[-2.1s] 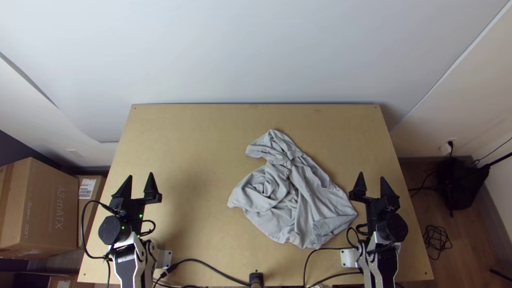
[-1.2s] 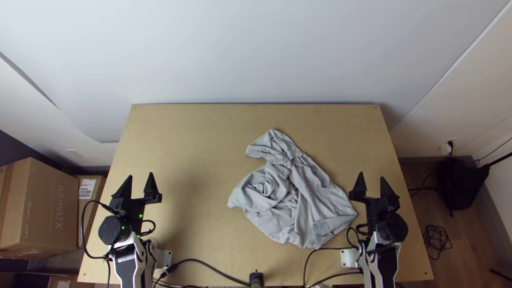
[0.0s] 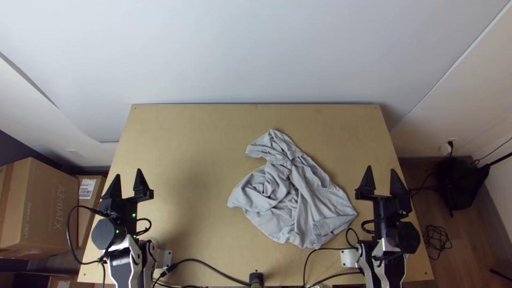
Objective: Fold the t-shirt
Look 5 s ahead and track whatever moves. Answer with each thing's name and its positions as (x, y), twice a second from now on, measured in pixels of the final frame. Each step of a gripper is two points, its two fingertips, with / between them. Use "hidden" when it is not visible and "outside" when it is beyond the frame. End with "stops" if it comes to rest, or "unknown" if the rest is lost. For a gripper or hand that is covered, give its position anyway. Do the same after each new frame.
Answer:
robot's left gripper: (121, 174)/(144, 168) (100, 149)/(126, 145) (99, 124)/(124, 117) (115, 135)/(139, 125) (127, 156)/(152, 147) (124, 158)/(149, 149) (121, 167)/(147, 159) (120, 169)/(147, 163) (116, 171)/(143, 164) (127, 178)/(153, 175) (174, 183)/(196, 193)
robot's right gripper: (368, 164)/(393, 168) (391, 146)/(422, 149) (400, 97)/(435, 100) (368, 85)/(398, 87) (327, 109)/(351, 109) (300, 129)/(321, 127) (288, 137)/(308, 135) (281, 145)/(300, 143) (276, 144)/(295, 142) (277, 145)/(295, 142) (292, 123)/(313, 122)

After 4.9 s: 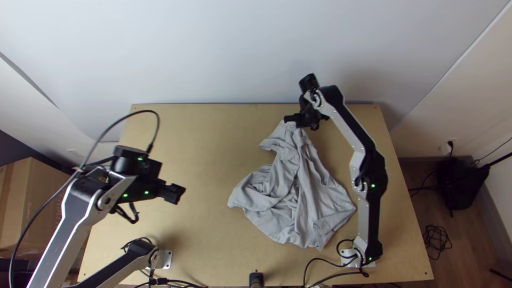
light gray t-shirt: (294, 192) (296, 190) (296, 190) (296, 190) (296, 190) (289, 161) (277, 112) (266, 62) (271, 137) (271, 184) (264, 187)
robot's left gripper: (165, 184)/(188, 192) (202, 182)/(219, 198) (214, 195)/(226, 215) (224, 197)/(235, 216) (231, 187)/(243, 205) (201, 150)/(221, 158) (165, 94)/(165, 94) (110, 37)/(110, 37) (31, 74)/(36, 74) (129, 150)/(133, 151) (170, 135)/(170, 135)
robot's right gripper: (288, 127)/(308, 126) (303, 119)/(325, 119) (304, 120)/(326, 120) (305, 120)/(327, 121) (307, 121)/(329, 122) (316, 116)/(340, 117) (337, 71)/(364, 72) (396, 18)/(434, 18) (421, 101)/(457, 89) (362, 125)/(391, 116) (324, 133)/(347, 131)

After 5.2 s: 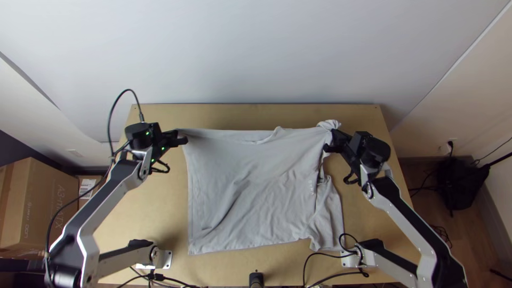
light gray t-shirt: (261, 188) (261, 178) (260, 172) (260, 166) (259, 162) stops
robot's left gripper: (178, 131)/(178, 131) (187, 120)/(187, 120) (180, 112)/(197, 107) (165, 92)/(182, 84) (159, 107)/(177, 98) (150, 122)/(169, 115) (148, 127)/(168, 120) (164, 162)/(185, 166) (170, 214)/(188, 227) (181, 208)/(198, 219) (185, 210)/(202, 222)
robot's right gripper: (322, 128)/(343, 128) (314, 114)/(332, 117) (308, 97)/(324, 102) (327, 98)/(341, 109) (351, 127)/(368, 140) (343, 173)/(360, 185) (330, 178)/(347, 187) (328, 173)/(345, 182) stops

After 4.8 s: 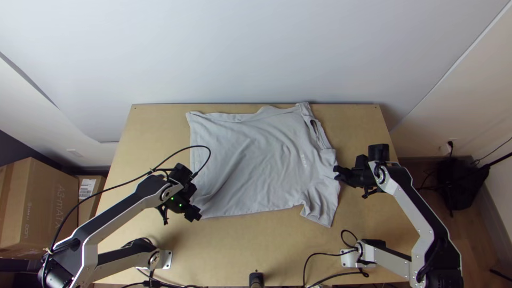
light gray t-shirt: (259, 162) (259, 162) (263, 154) (261, 135) (253, 107) (249, 92) (268, 114) (245, 200) (262, 215) (263, 207) (260, 189)
robot's left gripper: (183, 209)/(200, 220) (187, 212)/(203, 224) (172, 184)/(192, 188) (148, 139)/(171, 138) (116, 85)/(143, 81) (83, 42)/(115, 35) outside (14, 114)/(51, 112) (152, 161)/(173, 160) (166, 150)/(184, 147) (166, 129)/(184, 125)
robot's right gripper: (326, 173)/(343, 182) (327, 173)/(344, 182) (332, 170)/(350, 178) (344, 137)/(364, 142) (357, 71)/(383, 73) (362, 21)/(392, 23) (492, 71)/outside (448, 90)/(475, 84) (322, 149)/(341, 150) (315, 141)/(333, 144) (314, 122)/(331, 127)

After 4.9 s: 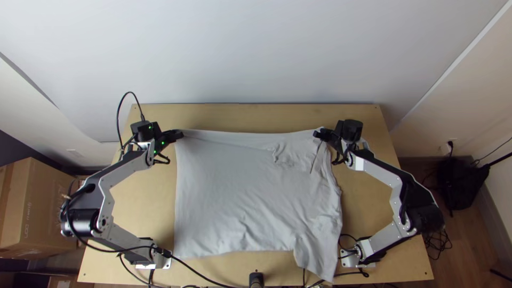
light gray t-shirt: (260, 194) (262, 170) (263, 169) (263, 171) (263, 176) stops
robot's left gripper: (166, 134)/(184, 129) (171, 117)/(187, 112) (173, 118)/(190, 112) (172, 123)/(189, 117) (172, 137)/(189, 131) (173, 149)/(190, 143) (173, 155)/(190, 149) (161, 156)/(178, 149) (152, 160)/(169, 153) (149, 164)/(167, 157) (148, 163)/(167, 156)
robot's right gripper: (313, 126)/(330, 130) (315, 107)/(331, 112) (312, 102)/(329, 108) (314, 107)/(330, 113) (317, 122)/(335, 127) (317, 137)/(334, 142) (317, 143)/(334, 149) (331, 141)/(350, 148) (343, 169)/(363, 176) (324, 207)/(345, 215) (318, 219)/(339, 228)

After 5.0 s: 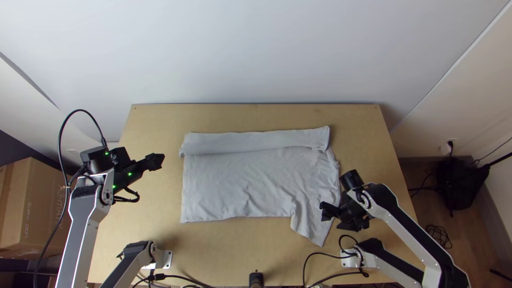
light gray t-shirt: (263, 178) (263, 178) (263, 178) (263, 178) (263, 178) (264, 176) (264, 172) (261, 163) (259, 155) (257, 153) (257, 151)
robot's left gripper: (148, 163)/(167, 156) (149, 163)/(167, 156) (165, 192)/(185, 197) (166, 214)/(185, 223) (173, 219)/(192, 228) (177, 210)/(196, 218) (180, 209)/(180, 209) (178, 182)/(178, 182) (179, 157)/(179, 157) (180, 143)/(180, 143) (183, 140)/(183, 140)
robot's right gripper: (318, 219)/(339, 228) (316, 217)/(337, 226) (317, 219)/(339, 225) (317, 218)/(339, 225) (317, 218)/(339, 225) (323, 213)/(345, 220) (340, 192)/(361, 200) (333, 174)/(355, 179) (326, 151)/(347, 154) (320, 137)/(339, 141) (317, 134)/(336, 138)

